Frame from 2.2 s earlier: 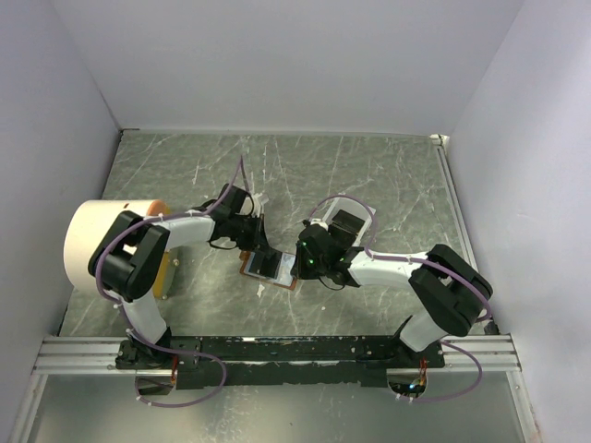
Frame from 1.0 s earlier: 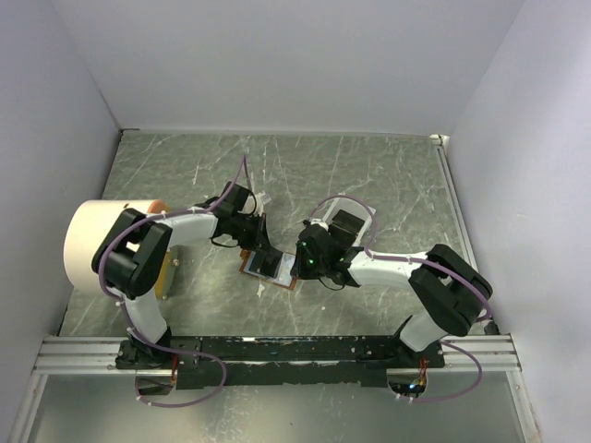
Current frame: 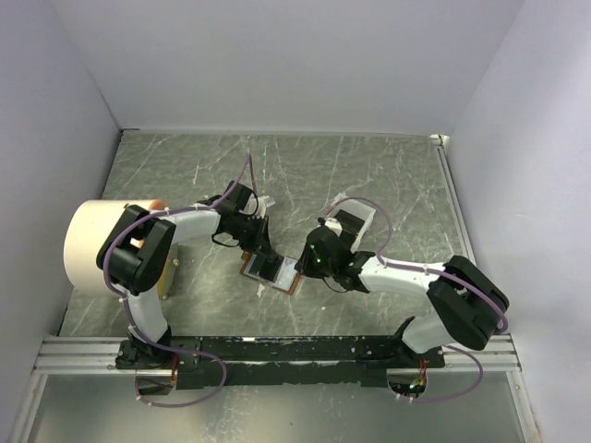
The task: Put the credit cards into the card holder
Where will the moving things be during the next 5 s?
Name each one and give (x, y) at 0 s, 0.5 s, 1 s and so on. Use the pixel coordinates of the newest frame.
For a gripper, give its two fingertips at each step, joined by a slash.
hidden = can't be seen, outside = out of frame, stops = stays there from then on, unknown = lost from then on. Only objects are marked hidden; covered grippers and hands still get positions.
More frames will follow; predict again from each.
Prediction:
brown card holder with clear sleeves: (272, 272) (272, 273) (272, 273) (271, 274) (260, 265) (266, 262) stops
black credit card: (271, 268) (271, 268) (270, 269) (269, 271) (261, 263) stops
robot's left gripper: (273, 258)/(273, 258) (273, 260)/(273, 260) (273, 260)/(273, 260) (275, 263)/(277, 263) (261, 252)/(273, 252) (260, 238)/(271, 239) (259, 249)/(270, 249) (258, 251)/(269, 251) (258, 255)/(268, 255) (261, 258)/(270, 258) (267, 264)/(275, 263)

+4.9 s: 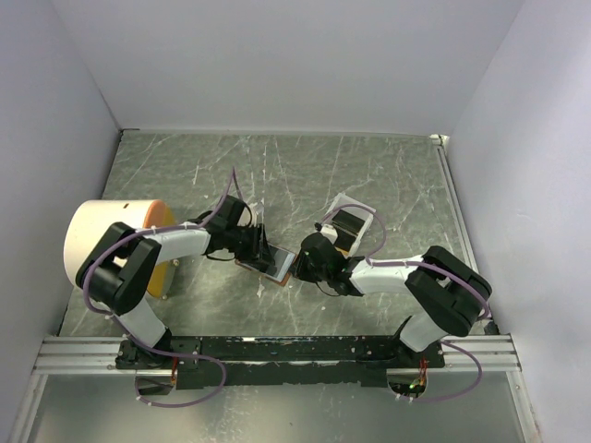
robot's left gripper: (266, 264)/(275, 263) (261, 248)/(272, 247) (260, 255)/(271, 254) (269, 263)/(278, 262) (277, 267)/(287, 265) (264, 253)/(278, 252) (254, 260)/(270, 257) (256, 261)/(272, 259) (269, 260)/(283, 257) (274, 260)/(285, 257) (287, 268)/(293, 267)
robot's right gripper: (289, 269)/(292, 270) (289, 269)/(292, 270) (289, 269)/(292, 270) (289, 269)/(292, 270) (299, 271)/(303, 272) (301, 266)/(307, 267) (296, 266)/(303, 267) (294, 268)/(300, 269) (293, 269)/(298, 270) (308, 258)/(317, 258) (336, 217)/(348, 215)

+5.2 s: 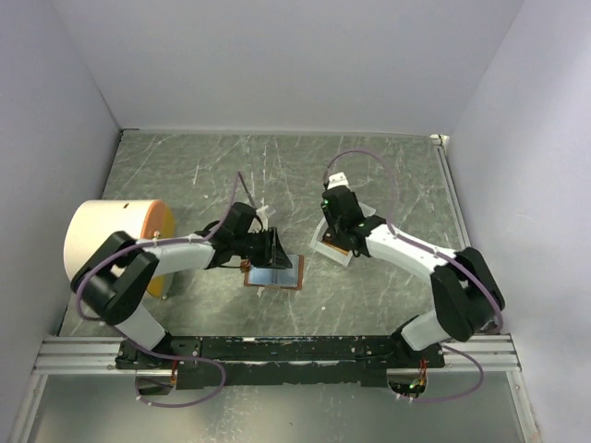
robot's left gripper: (284, 267)/(292, 266) (269, 245)/(278, 244) (266, 246)/(275, 246) (266, 248)/(275, 247) (265, 251)/(274, 250) stops
robot's right gripper: (338, 223)/(351, 218) (336, 227)/(348, 219) (337, 228)/(349, 220) (340, 226)/(343, 224) (344, 223)/(345, 223) (348, 219)/(349, 218) (353, 220)/(355, 220) (361, 217)/(363, 216) (360, 218)/(362, 217) (357, 215)/(358, 215) (355, 209)/(356, 209)

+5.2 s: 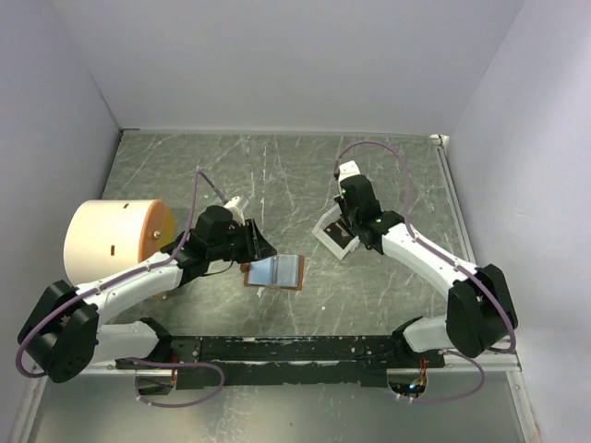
black credit card: (345, 218) (331, 223) (319, 246) (322, 258) (325, 268) stops
robot's left gripper: (268, 253)/(276, 252) (277, 250)/(287, 247) (281, 248)/(289, 243) (276, 243)/(287, 240) (280, 264)/(290, 262) (301, 222)/(309, 223) (312, 218)/(320, 222) (316, 222)/(322, 226) (319, 221)/(322, 223) (319, 221)/(322, 223) (316, 227)/(318, 228)
robot's right gripper: (354, 209)/(355, 209) (343, 208)/(344, 208) (321, 222)/(322, 222) (316, 239)/(318, 239) (323, 265)/(331, 267) (335, 223)/(349, 222) (349, 225)/(363, 221) (346, 226)/(360, 219) (346, 224)/(353, 220) (351, 217)/(352, 216) (345, 219)/(354, 214)

